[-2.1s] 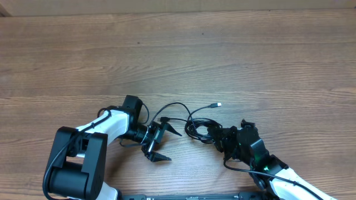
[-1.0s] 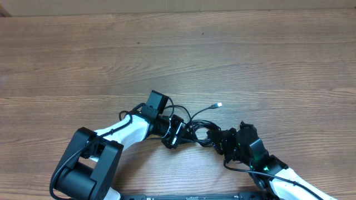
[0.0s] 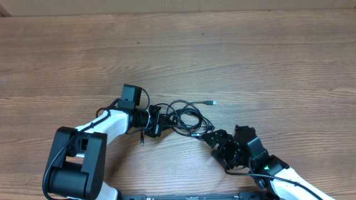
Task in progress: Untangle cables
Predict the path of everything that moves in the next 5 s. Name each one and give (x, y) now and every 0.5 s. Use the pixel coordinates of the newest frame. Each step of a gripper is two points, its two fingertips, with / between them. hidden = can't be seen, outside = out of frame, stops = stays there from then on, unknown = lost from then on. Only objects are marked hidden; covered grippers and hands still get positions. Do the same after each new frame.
short black cable: (177, 119) (178, 119) (179, 120) (179, 123) (180, 127) (180, 131) (180, 130) (171, 122) (154, 114) (146, 116) (146, 117)
long black USB cable: (190, 117) (190, 117) (190, 119) (191, 123) (191, 128) (194, 134) (192, 136) (183, 129) (166, 119) (157, 122) (158, 123)
robot's left gripper: (177, 125)/(177, 124) (173, 137)/(181, 117) (181, 138)/(187, 129) (181, 134)/(181, 133) (181, 138)/(181, 138) (184, 142)/(184, 142) (188, 140)/(188, 139) (172, 119)/(172, 119) (156, 112)/(156, 112) (149, 113)/(149, 113) (150, 114)/(150, 114)
robot's right gripper: (203, 137)/(213, 152) (201, 137)/(212, 153) (202, 138)/(212, 154) (201, 137)/(212, 154) (200, 140)/(212, 157) (199, 148)/(217, 159) (218, 126)/(241, 137) (209, 130)/(230, 143) (185, 130)/(198, 141) (180, 128)/(194, 141) (172, 125)/(176, 130)

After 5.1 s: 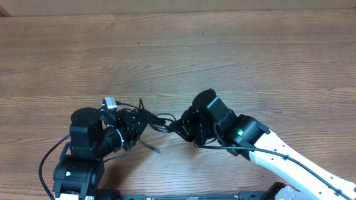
short black cable: (146, 117) (168, 120) (187, 118) (199, 128) (195, 142) (195, 142) (195, 144) (172, 125) (162, 113) (173, 114) (181, 117)
long black USB cable: (158, 123) (188, 130) (200, 124) (201, 131) (200, 144) (200, 144) (203, 146) (179, 132) (168, 125) (177, 129) (185, 133)
robot's left gripper: (150, 115)/(150, 115) (145, 105)/(145, 105) (120, 118)/(120, 114) (132, 124)/(138, 107) (150, 131)/(166, 130) (166, 130)/(184, 136) (189, 141)/(201, 146) (166, 135)/(167, 135) (171, 124)/(171, 124) (168, 127)/(168, 128) (176, 131)/(176, 131)
robot's right gripper: (174, 128)/(174, 128) (223, 147)/(223, 147) (244, 122)/(244, 122) (206, 119)/(206, 119) (196, 120)/(196, 120) (195, 120)/(195, 120) (195, 120)/(195, 121) (210, 128)/(210, 128) (225, 125)/(234, 132) (205, 115)/(219, 124) (194, 113)/(208, 114)

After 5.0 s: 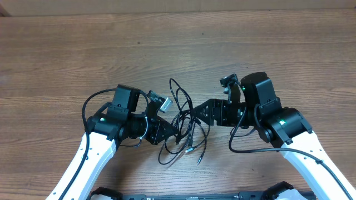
short black cable: (181, 117) (181, 118) (182, 123) (181, 128) (174, 124) (172, 120) (174, 119) (177, 118) (178, 128) (179, 132) (179, 133)
long black USB cable: (185, 133) (185, 134) (186, 135) (186, 132) (182, 123) (182, 118) (186, 114) (191, 111) (192, 117) (192, 121) (191, 122)
robot's left gripper: (176, 131)/(176, 131) (178, 131)/(178, 131) (179, 132)/(180, 132) (169, 131)/(169, 131) (139, 128)/(139, 127) (136, 128)/(139, 125) (169, 110)/(169, 110) (130, 107)/(159, 104) (126, 110)/(154, 105) stops
robot's right gripper: (194, 113)/(208, 114) (176, 120)/(189, 113) (182, 103)/(183, 103) (231, 107)/(231, 108) (246, 110)/(248, 112) (238, 114)/(254, 126) (230, 113)/(248, 126) (228, 109)/(247, 122) (209, 112)/(225, 124) (189, 133)/(206, 141) (201, 120)/(217, 126)

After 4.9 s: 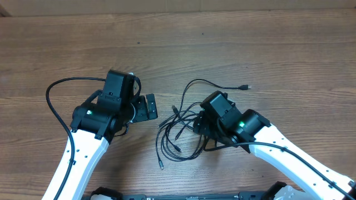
short black cable: (179, 133) (179, 133) (179, 133) (180, 132) (183, 132) (192, 133) (192, 133) (193, 133) (194, 131) (190, 121) (177, 100)
long black USB cable: (191, 122) (191, 122) (192, 121) (195, 119) (199, 117) (207, 115) (208, 115) (208, 115) (208, 115) (205, 111) (189, 110)
robot's left gripper: (126, 110)/(154, 105) (126, 110)/(154, 105) (126, 110)/(154, 105) (126, 110)/(154, 105) (127, 106)/(155, 101) (152, 105)/(167, 103) (177, 126)/(198, 140) (181, 122)/(204, 137) (199, 123)/(199, 123) (186, 90)/(186, 90) (160, 80)/(160, 80)
robot's right gripper: (198, 125)/(216, 132) (193, 114)/(206, 117) (201, 123)/(201, 123) (197, 96)/(197, 96) (215, 98)/(215, 98) (235, 107)/(235, 107) (234, 106)/(234, 106) (234, 106)/(234, 106) (237, 107)/(238, 107) (240, 114)/(253, 115) (202, 117)/(222, 119)

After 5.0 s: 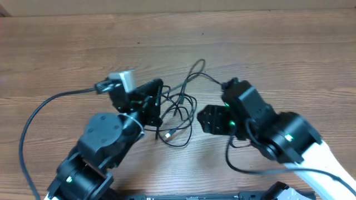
short black cable: (176, 99) (169, 91) (150, 98) (132, 104) (113, 111) (101, 93) (96, 95) (95, 89) (83, 80) (42, 92) (86, 88)
long black USB cable: (188, 110) (188, 109) (180, 112) (172, 116) (164, 119) (164, 122) (164, 122) (168, 118) (187, 103) (204, 101) (206, 102)
robot's left gripper: (158, 80)/(158, 80) (155, 76)/(155, 76) (147, 86)/(147, 86) (114, 101)/(114, 101) (91, 102)/(91, 102) (96, 88)/(96, 88) (92, 83)/(92, 83) (98, 80)/(98, 80) (70, 77)/(70, 77) (43, 88)/(43, 88) (75, 81)/(75, 81)
robot's right gripper: (200, 116)/(220, 118) (171, 113)/(188, 114) (201, 92)/(219, 98) (244, 85)/(261, 96) (227, 93)/(246, 101) (179, 122)/(191, 118) (139, 130)/(155, 121) (160, 129)/(160, 129) (248, 97)/(248, 97) (267, 94)/(269, 95) (248, 95)/(273, 109)

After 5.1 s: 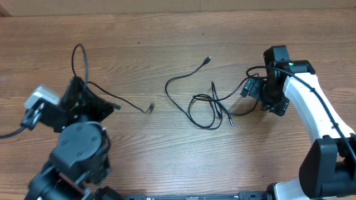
short black cable: (99, 86) (40, 75) (26, 124) (46, 134) (51, 128) (51, 121) (71, 114) stops
long black USB cable: (206, 102) (206, 102) (201, 103) (200, 103) (200, 103) (200, 103) (200, 103) (201, 104) (202, 107) (202, 110) (202, 113)
robot's left gripper: (78, 78)/(78, 78) (24, 75)/(24, 75) outside (33, 147)/(34, 130) (52, 145)/(51, 116) (49, 120)/(51, 92) (17, 152)/(8, 121) (77, 98)/(88, 75) (148, 73)/(173, 68) (169, 91)/(193, 92) (168, 94)/(192, 95)
robot's right gripper: (246, 97)/(271, 110) (236, 104)/(262, 115) (222, 112)/(250, 119) (216, 112)/(244, 119) (216, 112)/(244, 119) (217, 114)/(245, 121) (215, 110)/(244, 117) (215, 110)/(243, 118) (231, 125)/(261, 134) (236, 139)/(269, 146) (221, 155)/(251, 156)

